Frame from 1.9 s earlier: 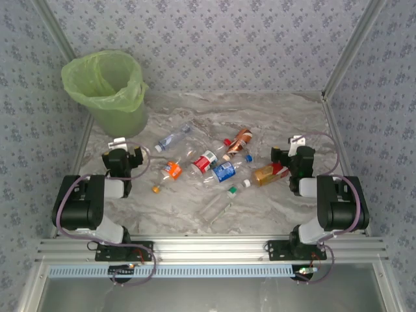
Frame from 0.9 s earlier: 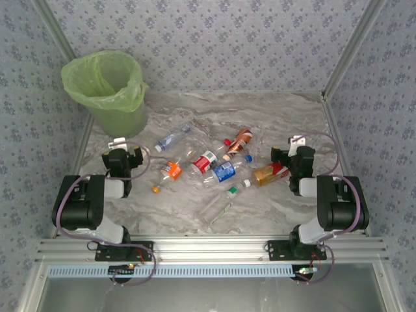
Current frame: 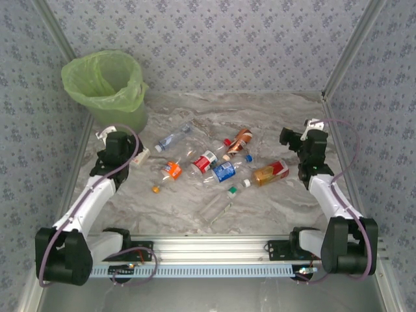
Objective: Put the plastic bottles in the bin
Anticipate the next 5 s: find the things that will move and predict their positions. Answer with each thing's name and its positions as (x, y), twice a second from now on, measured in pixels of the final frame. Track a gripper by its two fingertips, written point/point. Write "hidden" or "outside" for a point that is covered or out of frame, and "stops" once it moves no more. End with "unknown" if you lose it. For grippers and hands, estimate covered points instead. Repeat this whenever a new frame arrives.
clear square bottle with white label: (135, 158) (135, 158) hidden hidden hidden (157, 127) (139, 103) (117, 72) (100, 49) (102, 62) (104, 72)
pale blue bottle with white cap: (174, 138) (174, 138) (174, 138) (174, 138) (180, 138) (185, 137) (183, 136) (180, 135) (177, 135) (175, 134) (173, 134)
bottle with orange label and orange cap: (174, 168) (174, 168) (174, 168) (174, 168) (180, 171) (185, 174) stops
robot's left gripper: (110, 150)/(132, 139) (115, 167)/(136, 157) (125, 160)/(146, 155) (136, 162)/(156, 163) (146, 158)/(160, 160) (150, 151)/(165, 150) (155, 117)/(171, 115) (131, 76)/(148, 72) (96, 68)/(112, 60) (93, 72)/(106, 64) (102, 83)/(115, 74)
robot's right gripper: (288, 130)/(310, 135) (286, 134)/(307, 142) (288, 134)/(309, 142) (288, 135)/(310, 144) (288, 138)/(309, 146) (288, 140)/(310, 148) (287, 141)/(310, 149) (287, 143)/(309, 151) (286, 143)/(308, 151) (286, 146)/(308, 155) (285, 149)/(307, 158)

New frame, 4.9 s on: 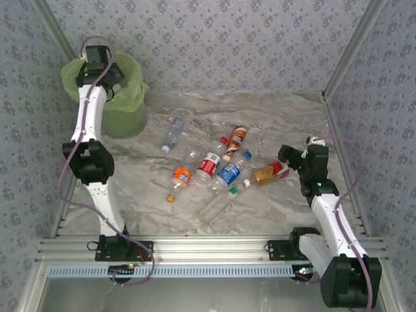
bottle with red and gold label: (268, 174) (268, 174) (268, 174) (268, 174) (268, 174) (267, 174) (267, 173) (266, 172) (253, 165) (240, 157) (235, 152)
robot's left gripper: (101, 82)/(115, 74) (103, 77)/(121, 66) (115, 70)/(136, 59) (126, 87)/(146, 77) (137, 114)/(155, 108) (138, 127)/(155, 122) (159, 142)/(175, 135) (196, 159)/(214, 163) (220, 156)/(233, 162) (234, 157)/(244, 167) (235, 156)/(243, 162)
robot's right gripper: (285, 148)/(307, 157) (287, 154)/(308, 163) (287, 155)/(309, 165) (279, 163)/(298, 176) (273, 160)/(288, 178) (273, 162)/(285, 179) (280, 165)/(287, 177) (271, 152)/(283, 161) (253, 141)/(266, 148) (240, 129)/(251, 136) (235, 129)/(247, 135)

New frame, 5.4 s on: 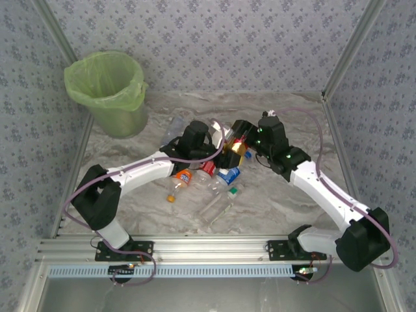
bottle with red and gold label: (235, 150) (229, 142) (213, 127) (190, 107) (158, 85) (121, 71) (103, 63) (98, 59) (105, 65) (112, 71) (115, 91)
robot's left gripper: (235, 152)/(243, 159) (226, 149)/(236, 154) (210, 141)/(221, 145) (192, 115)/(206, 119) (152, 92)/(168, 93) (111, 75)/(129, 75) (90, 73)/(106, 70) (97, 69)/(112, 63) (112, 88)/(124, 81) (115, 87)/(129, 77) (116, 87)/(131, 76)
robot's right gripper: (235, 126)/(251, 135) (243, 119)/(262, 129) (245, 127)/(268, 130) (244, 128)/(267, 131) (245, 125)/(267, 129) (246, 124)/(268, 129) (248, 125)/(270, 130) (252, 127)/(274, 133) (253, 128)/(275, 134) (251, 129)/(273, 135) (252, 138)/(275, 145)

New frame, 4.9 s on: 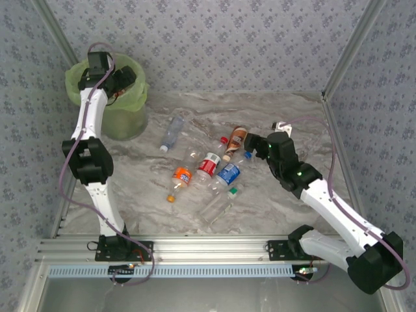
bottle with red and gold label: (114, 88) (118, 96) (118, 97) hidden (118, 97) stops
bottle with blue label and blue cap: (230, 172) (230, 172) (230, 172) (230, 172) (230, 172) (229, 172) (228, 172) (230, 171) (233, 167) (233, 162) (232, 156)
robot's left gripper: (116, 87)/(131, 77) (113, 79)/(131, 67) (114, 75)/(133, 64) (135, 102)/(153, 93) (168, 134)/(185, 126) (176, 140)/(194, 133) (176, 141)/(194, 135) (179, 146)/(198, 142) (185, 147)/(203, 144) (200, 153)/(217, 154) (208, 154)/(223, 157)
robot's right gripper: (251, 136)/(274, 142) (256, 149)/(278, 157) (252, 155)/(272, 166) (245, 155)/(263, 168) (239, 153)/(254, 165) (234, 154)/(247, 165) (234, 156)/(245, 164) (238, 155)/(247, 162) (242, 149)/(250, 157) (241, 140)/(249, 148) (241, 136)/(248, 143)

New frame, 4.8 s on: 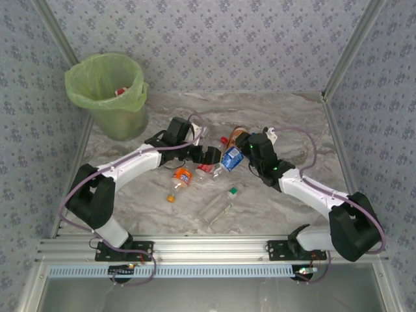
bottle with blue label and blue cap: (233, 157) (231, 155) (230, 152) (227, 149) (222, 144) (210, 136) (193, 120) (168, 94) (141, 65) (103, 55) (83, 52)
robot's left gripper: (205, 156)/(221, 158) (213, 154)/(226, 156) (223, 163)/(231, 167) (224, 162)/(230, 165) (220, 156)/(226, 159) (208, 148)/(215, 150) (191, 132)/(199, 133) (177, 109)/(186, 111) (143, 80)/(153, 80) (95, 64)/(107, 62) (84, 64)/(97, 64)
robot's right gripper: (241, 136)/(249, 144) (238, 135)/(246, 141) (234, 132)/(241, 137) (230, 129)/(241, 135) (229, 128)/(247, 136) (232, 130)/(252, 136) stops

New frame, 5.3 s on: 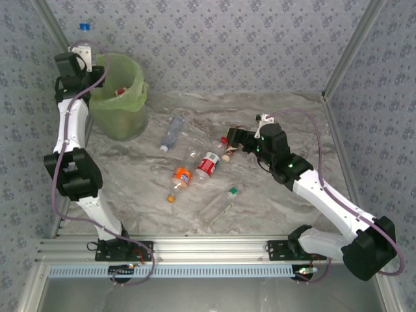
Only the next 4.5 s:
bottle with blue label and blue cap: (88, 57) (98, 86) hidden hidden hidden hidden hidden hidden hidden hidden
robot's left gripper: (86, 69)/(98, 69) (84, 79)/(102, 78) (83, 79)/(104, 75) (92, 67)/(116, 58) (110, 95)/(132, 84) (123, 122)/(143, 111) (155, 133)/(178, 131) (160, 127)/(180, 129) (166, 131)/(181, 134) (169, 131)/(182, 134)

